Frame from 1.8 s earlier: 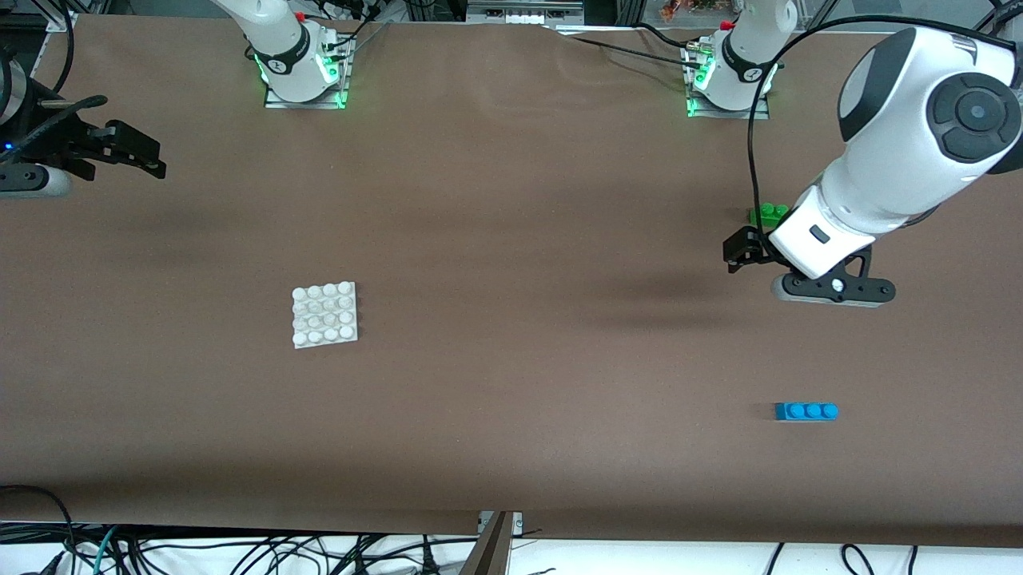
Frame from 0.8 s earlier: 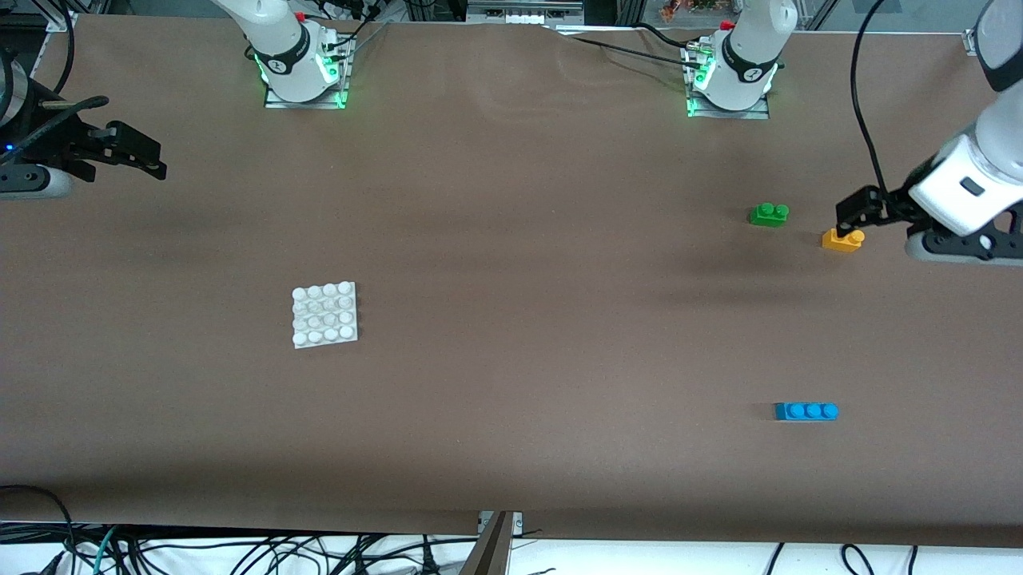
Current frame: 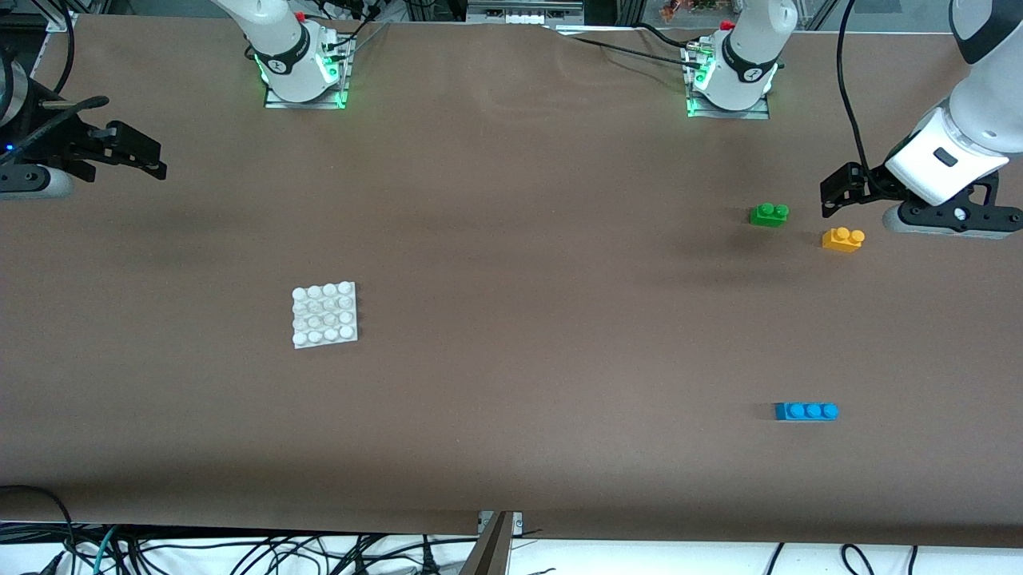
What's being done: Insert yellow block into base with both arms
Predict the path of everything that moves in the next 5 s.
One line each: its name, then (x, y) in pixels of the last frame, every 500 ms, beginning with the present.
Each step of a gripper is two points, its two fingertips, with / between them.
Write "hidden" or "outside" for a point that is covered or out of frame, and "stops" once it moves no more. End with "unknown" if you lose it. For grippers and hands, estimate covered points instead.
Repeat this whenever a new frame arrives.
robot's right gripper: (96, 175)/(161, 173) (96, 175)/(161, 172) (98, 175)/(163, 172) (98, 175)/(163, 172) (98, 175)/(163, 172) (110, 183)/(174, 181) (117, 188)/(181, 185) (120, 188)/(183, 185) (121, 191)/(185, 188) (168, 233)/(227, 229) (225, 284)/(275, 282)

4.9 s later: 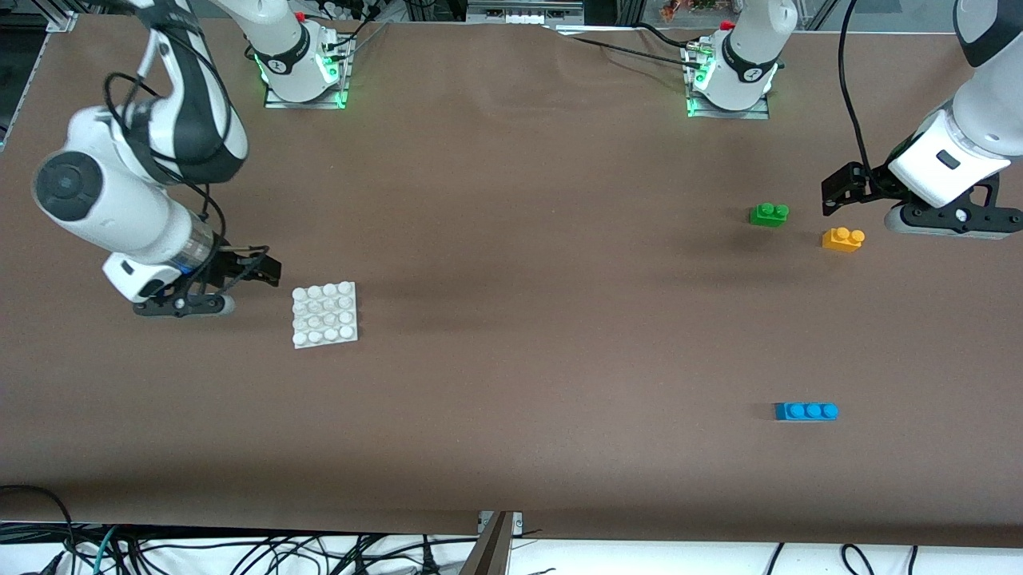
white studded base plate: (324, 315) (324, 315) (324, 315) (324, 315) (324, 315) (324, 315) (325, 315) (333, 314) (369, 313) (409, 313) (458, 308)
robot's right gripper: (220, 282)/(271, 280) (257, 309)/(302, 309) (271, 316)/(313, 318) (279, 316)/(319, 319) (280, 317)/(320, 319) (284, 318)/(320, 320) (288, 319)/(321, 322) (298, 322)/(329, 325) (334, 317)/(364, 320) (376, 316)/(407, 321) (423, 311)/(453, 317)

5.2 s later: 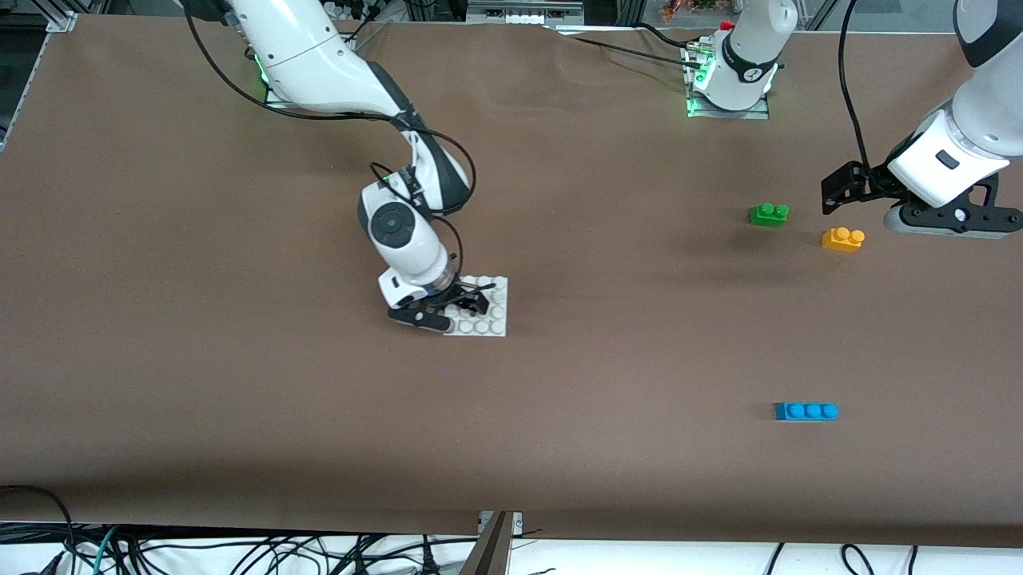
white studded base plate: (476, 307) (514, 293) (542, 284) (552, 280) stops
robot's left gripper: (827, 208)/(890, 212) (827, 208)/(890, 212) (826, 208)/(890, 212) (826, 208)/(890, 212) (826, 208)/(890, 212) (827, 208)/(890, 212) (832, 205)/(895, 208) (836, 204)/(899, 206) (848, 206)/(911, 207) (875, 215)/(936, 217) (879, 224)/(934, 230)
robot's right gripper: (445, 306)/(475, 313) (480, 293)/(510, 299) (510, 283)/(540, 290) (521, 278)/(551, 285) (521, 281)/(553, 288) (512, 293)/(551, 303) (480, 299)/(520, 310) (420, 292)/(464, 300) (353, 262)/(401, 266) (283, 236)/(333, 235) (218, 212)/(270, 210)

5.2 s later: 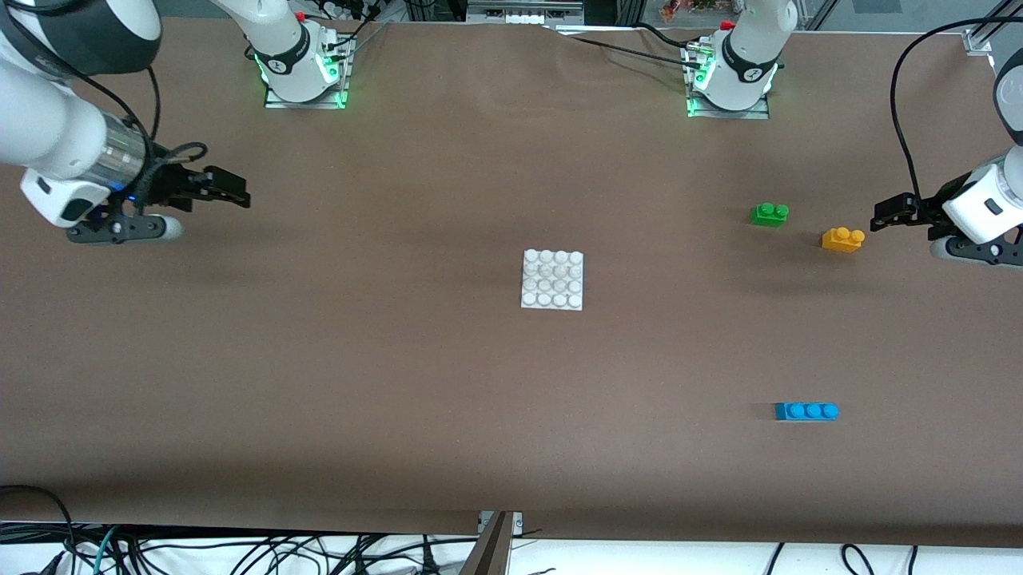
yellow block: (842, 240) (842, 240) (842, 240) (842, 240) (842, 240) (842, 240) (842, 240) (843, 239) (845, 237) (821, 233) (720, 237)
robot's left gripper: (875, 226)/(928, 233) (866, 230)/(913, 241) (839, 230)/(883, 241) (833, 237)/(874, 248) (829, 236)/(869, 247) (834, 234)/(873, 245) (830, 231)/(867, 242) (835, 234)/(861, 241) (839, 231)/(867, 240) (819, 225)/(853, 234) (708, 230)/(743, 233)
robot's right gripper: (191, 205)/(245, 201) (118, 176)/(179, 175) (97, 172)/(160, 171) (93, 171)/(157, 171) (89, 172)/(154, 172) (102, 177)/(166, 176) stops

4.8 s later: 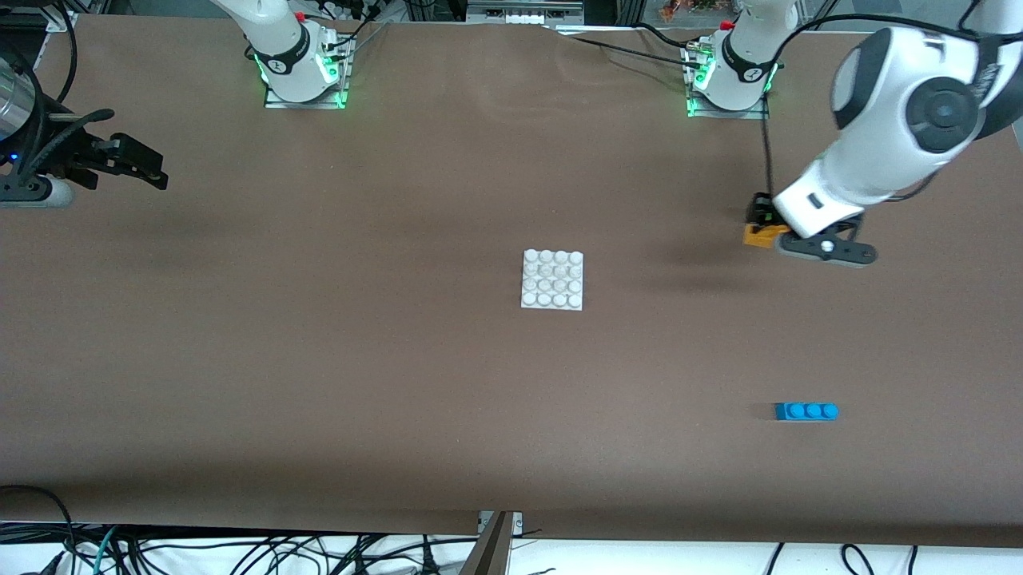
yellow block: (764, 233) (658, 244) (576, 249) (568, 262) (561, 274) (561, 275) (558, 272) stops
robot's left gripper: (759, 228)/(794, 234) (648, 238)/(680, 240) (572, 244)/(603, 245) (548, 261)/(577, 263) (543, 268)/(571, 270) stops

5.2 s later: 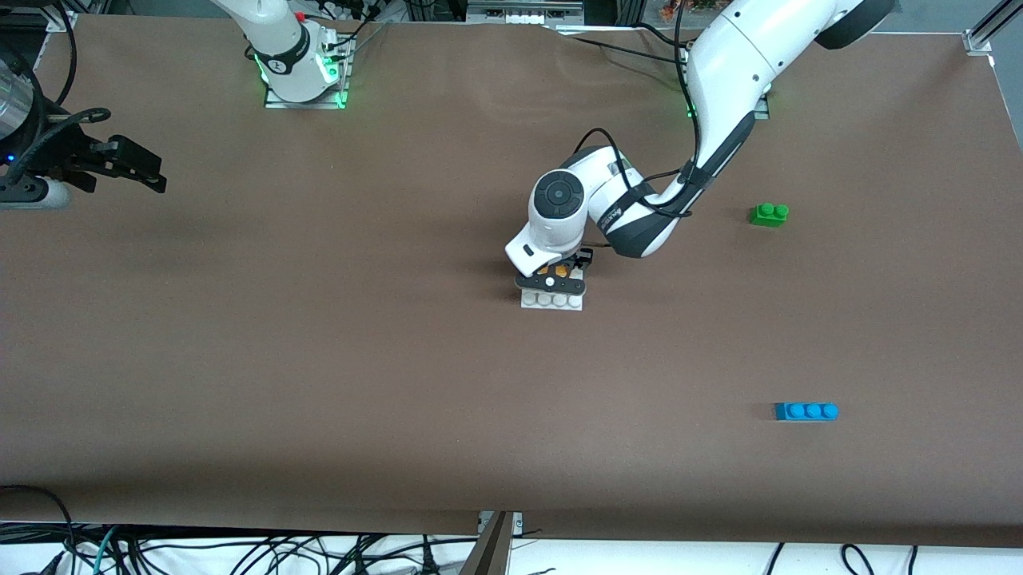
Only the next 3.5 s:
robot's left gripper: (540, 263)/(567, 266) (540, 263)/(567, 267) (533, 262)/(574, 266) (554, 259)/(601, 259) (636, 262)/(693, 262) (780, 251)/(845, 257) (838, 225)/(902, 227) (830, 219)/(893, 221)

